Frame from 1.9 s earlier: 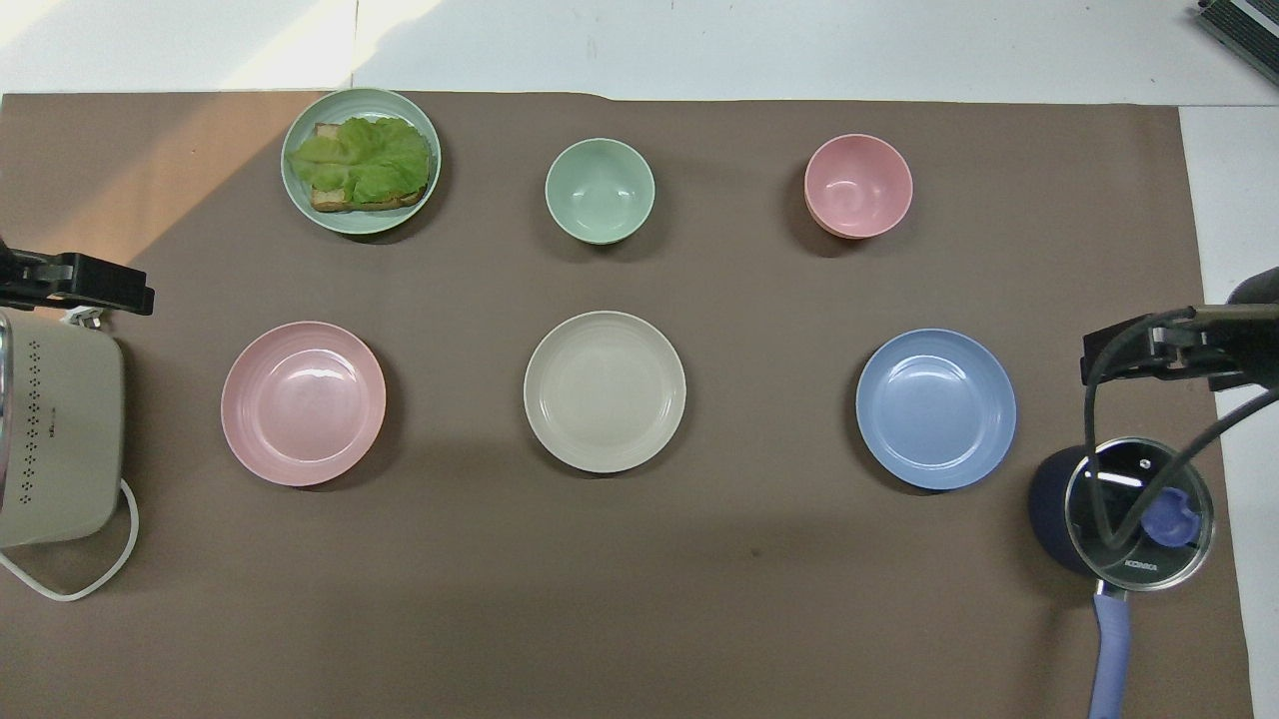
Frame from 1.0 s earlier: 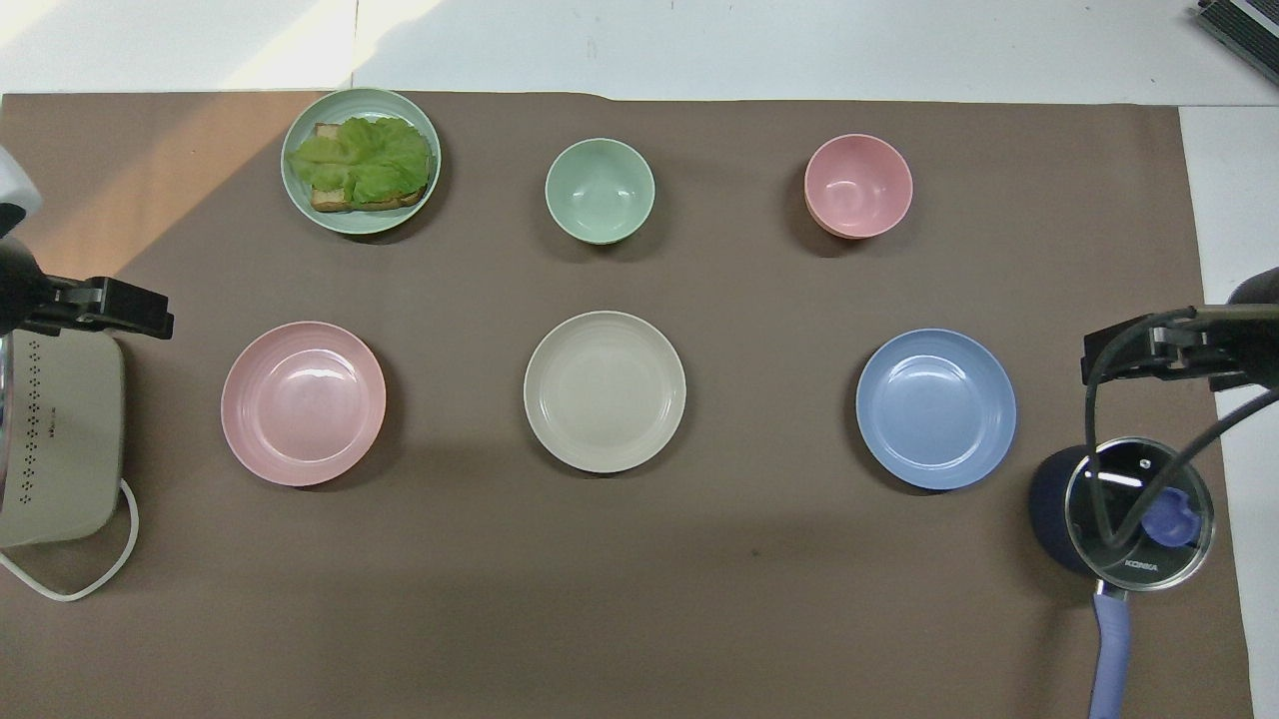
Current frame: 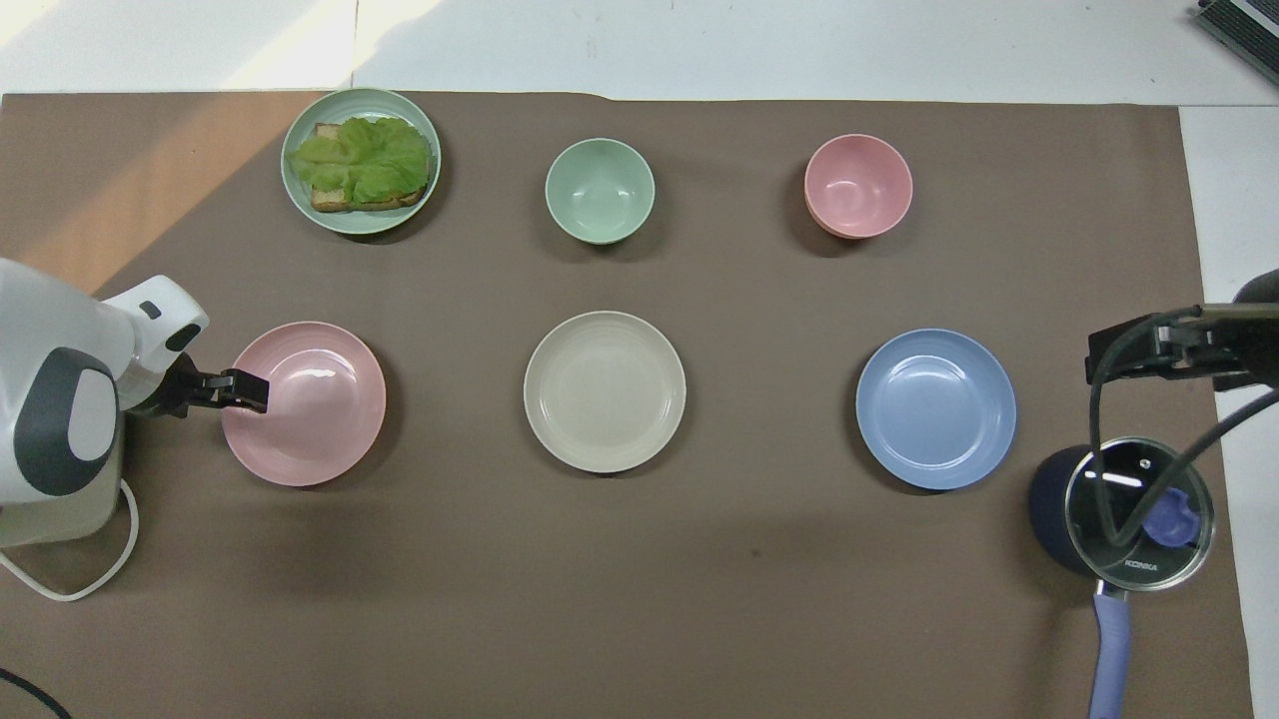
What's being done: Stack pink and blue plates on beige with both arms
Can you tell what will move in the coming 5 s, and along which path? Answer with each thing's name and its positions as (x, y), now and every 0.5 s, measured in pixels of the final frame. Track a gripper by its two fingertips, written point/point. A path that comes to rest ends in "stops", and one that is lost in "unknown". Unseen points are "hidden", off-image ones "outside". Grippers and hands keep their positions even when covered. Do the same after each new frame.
pink plate: (304, 403) (304, 403) (308, 406) (326, 411) (379, 393) (560, 377) (606, 391) stops
robot's left gripper: (257, 401)/(183, 406) (254, 411)/(195, 416) (244, 419)/(221, 421) (238, 429)/(234, 430) (313, 406)/(309, 408) (494, 398)/(490, 399) (534, 414)/(527, 416) (503, 367)/(439, 392) (334, 296)/(250, 311) (214, 278)/(114, 281) (190, 290)/(83, 290)

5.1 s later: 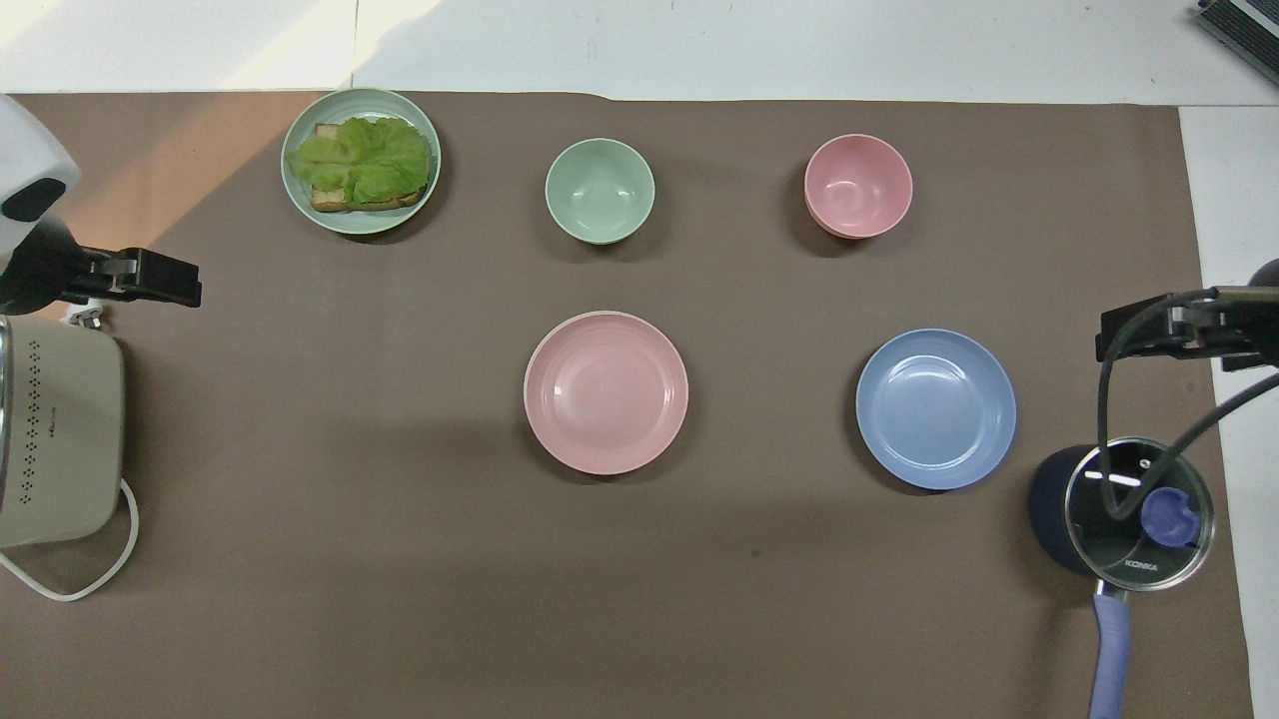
blue plate: (935, 407) (935, 407) (935, 407) (935, 407) (935, 407) (935, 407) (920, 386) (865, 367) (764, 345) (698, 353) (638, 383)
robot's right gripper: (1225, 353)/(1106, 344) (1156, 357)/(1057, 348) (1104, 378)/(1022, 373) (1069, 401)/(1002, 396) (1030, 403)/(989, 398) (1024, 403)/(991, 399) (1000, 398)/(998, 398) (974, 370)/(972, 370) (861, 350)/(859, 350) (754, 386)/(751, 386) (717, 404)/(715, 403)

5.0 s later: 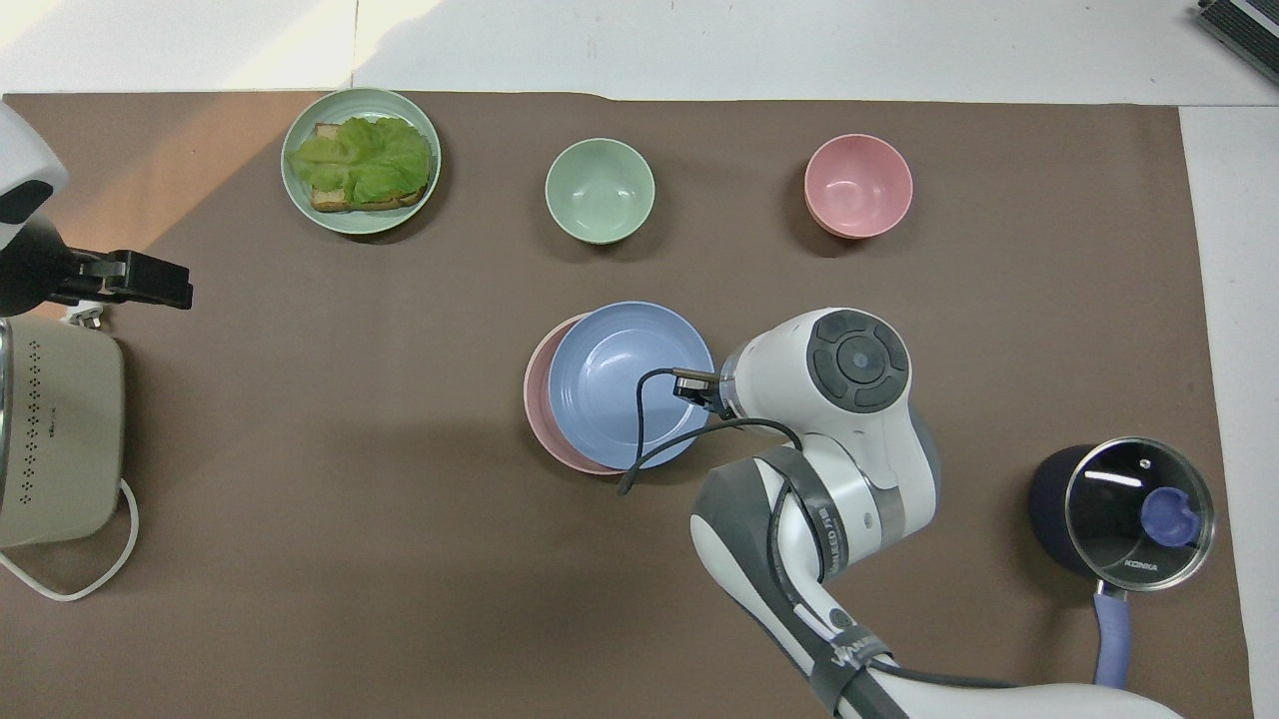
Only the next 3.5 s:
blue plate: (632, 385) (602, 383) stops
robot's right gripper: (715, 403)/(712, 402) (686, 407)/(684, 406) (690, 415)/(680, 412) (735, 411)/(670, 392) (959, 332)/(874, 309) (1159, 342)/(1054, 324) (1213, 350)/(1100, 335) (1241, 340)/(1124, 328)

